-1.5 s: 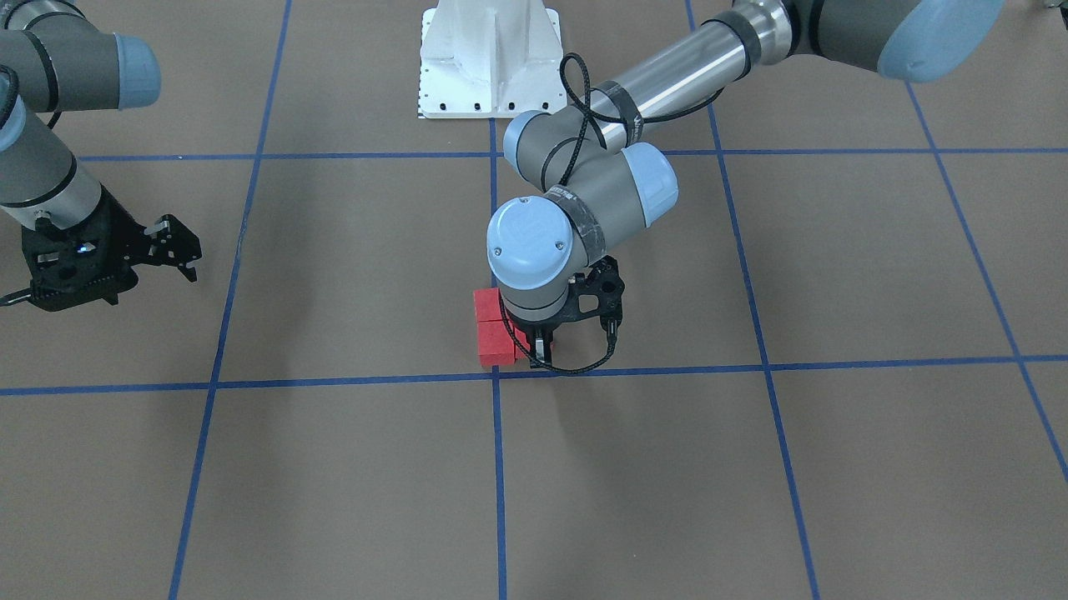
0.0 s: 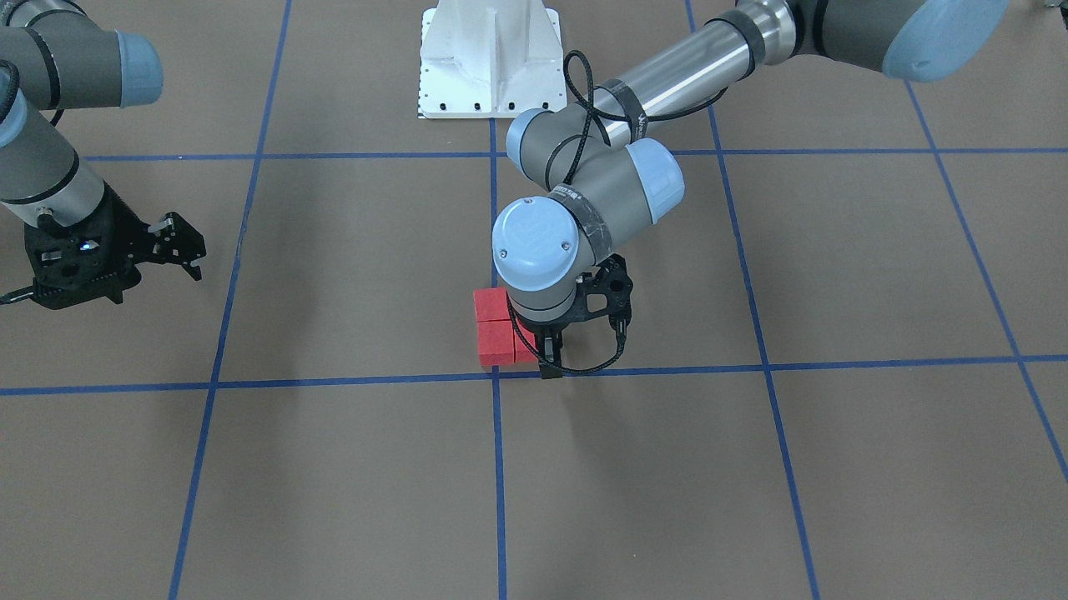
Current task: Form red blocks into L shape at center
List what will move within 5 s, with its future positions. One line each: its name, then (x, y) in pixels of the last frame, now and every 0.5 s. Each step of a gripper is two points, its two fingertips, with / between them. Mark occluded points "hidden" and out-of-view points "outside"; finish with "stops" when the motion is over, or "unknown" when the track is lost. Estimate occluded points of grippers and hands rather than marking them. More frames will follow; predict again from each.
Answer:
robot's left gripper: (546, 304)/(549, 362) (598, 329)/(591, 390) (688, 344)/(655, 395) (819, 342)/(764, 375) (981, 327)/(914, 338) outside/(1064, 270) outside outside outside stops
robot's right gripper: (195, 278)/(122, 299) (194, 283)/(120, 304) (163, 304)/(83, 323) (63, 322)/outside outside outside outside outside outside outside outside

